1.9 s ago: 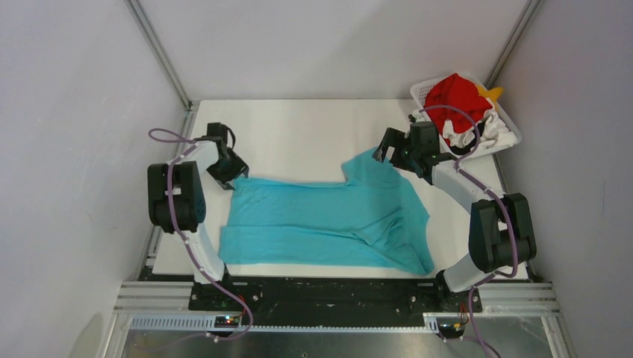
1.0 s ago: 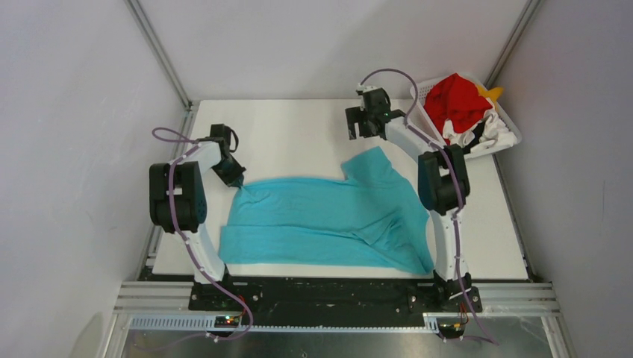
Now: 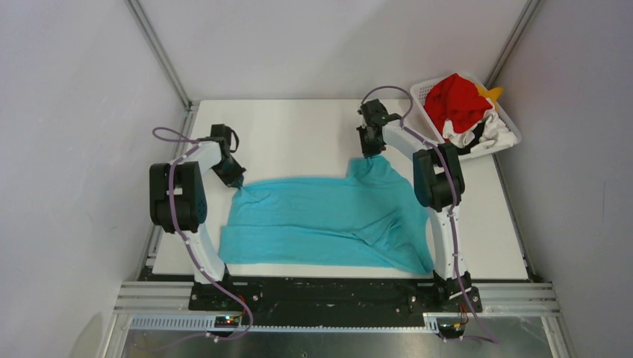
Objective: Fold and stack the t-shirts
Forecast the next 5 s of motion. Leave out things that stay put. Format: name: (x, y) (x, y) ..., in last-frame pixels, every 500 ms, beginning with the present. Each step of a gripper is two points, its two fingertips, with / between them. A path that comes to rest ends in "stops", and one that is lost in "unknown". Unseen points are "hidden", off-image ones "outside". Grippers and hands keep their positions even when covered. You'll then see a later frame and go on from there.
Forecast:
turquoise t-shirt: (334, 219) (334, 219) (332, 222) (330, 234) (328, 237) (328, 237) (328, 237) (327, 237) (323, 223) (327, 207) (334, 199)
robot's left gripper: (240, 187)/(240, 187) (239, 182)/(239, 182) (241, 194)/(241, 194) (233, 205)/(233, 205) (229, 212)/(229, 212) (218, 234)/(236, 217) (222, 219)/(243, 198) (250, 213)/(275, 201) (243, 229)/(267, 215) (257, 231)/(280, 215) (283, 252)/(310, 242)
robot's right gripper: (366, 157)/(367, 157) (366, 161)/(366, 161) (371, 172)/(371, 172) (383, 190)/(383, 190) (384, 211)/(384, 211) (378, 247)/(386, 244) (365, 268)/(392, 259) (380, 227)/(406, 237) (375, 196)/(396, 212) (367, 146)/(385, 162) (355, 130)/(374, 144)

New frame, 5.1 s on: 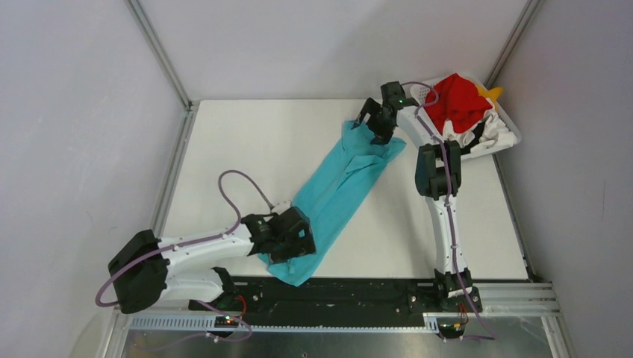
robot's left gripper: (288, 260)/(315, 252) (305, 271)/(333, 274) (331, 250)/(358, 258) (322, 250)/(347, 259) (296, 252)/(322, 259) (304, 253)/(329, 261) (323, 247)/(347, 255) (313, 255)/(337, 262) (283, 263)/(310, 269) (279, 256)/(304, 257) (295, 252)/(299, 252)
robot's right gripper: (353, 129)/(371, 142) (344, 125)/(362, 137) (329, 114)/(344, 126) (327, 109)/(343, 121) (339, 126)/(362, 133) (330, 168)/(353, 173) (340, 141)/(362, 148) (343, 141)/(365, 149) (344, 142)/(367, 146) (344, 185)/(371, 186) (340, 256)/(362, 251)

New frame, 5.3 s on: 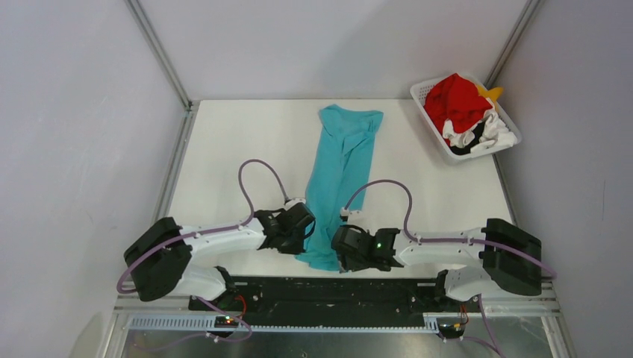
turquoise t-shirt: (338, 188) (337, 193) (338, 192) (342, 175) (343, 167) stops
robot's left gripper: (299, 251)/(299, 251) (296, 257)/(296, 257) (297, 259)/(297, 259) (317, 190)/(317, 190) (317, 162)/(317, 162) (317, 166)/(318, 166) (298, 158)/(323, 153) (263, 198)/(289, 192) (257, 204)/(283, 196) (283, 208)/(305, 200) (302, 208)/(312, 204)
robot's right gripper: (340, 265)/(356, 262) (346, 278)/(346, 278) (346, 272)/(346, 272) (362, 211)/(362, 211) (367, 184)/(367, 184) (365, 186)/(365, 186) (355, 168)/(376, 175) (327, 191)/(350, 191) (341, 147)/(363, 154) (344, 192)/(368, 192) (349, 217)/(372, 218)

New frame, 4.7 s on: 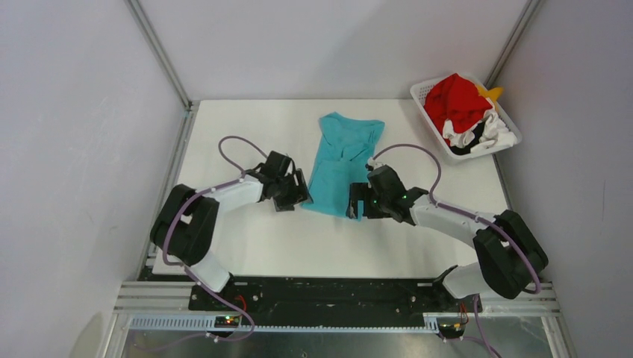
turquoise t-shirt: (343, 166) (343, 166) (342, 169) (334, 187) (325, 207) (326, 204) (330, 199) stops
robot's left gripper: (295, 208)/(312, 202) (307, 207)/(310, 206) (309, 205)/(309, 205) (290, 217)/(290, 217) (275, 215)/(275, 215) (297, 178)/(297, 178) (317, 161)/(317, 161) (311, 159)/(334, 152) (329, 157)/(351, 151) (318, 173)/(339, 165) (301, 172)/(324, 164)
robot's right gripper: (347, 213)/(371, 212) (353, 218)/(370, 219) (353, 219)/(355, 219) (336, 243)/(336, 243) (322, 264)/(322, 264) (353, 216)/(353, 216) (364, 202)/(364, 202) (368, 178)/(379, 195) (347, 177)/(360, 191) (349, 178)/(364, 191) (353, 171)/(371, 180)

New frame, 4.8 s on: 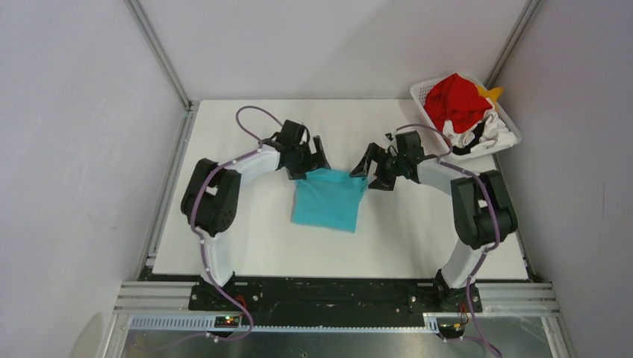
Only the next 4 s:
turquoise t-shirt: (328, 200) (328, 199) (327, 196) (279, 171) (245, 141) (223, 133) stops
robot's left gripper: (307, 176)/(329, 167) (295, 186)/(317, 179) (308, 182)/(309, 181) (257, 157)/(258, 157) (220, 116)/(220, 116) (203, 115)/(206, 114) (189, 113)/(213, 111) (211, 107)/(241, 99) (244, 205)/(271, 199)
robot's right gripper: (351, 175)/(368, 185) (363, 194)/(385, 201) (379, 197)/(402, 202) (386, 195)/(411, 201) (390, 192)/(414, 199) (394, 188)/(418, 196) (394, 184)/(418, 192) (396, 188)/(420, 196) (402, 207)/(426, 214)

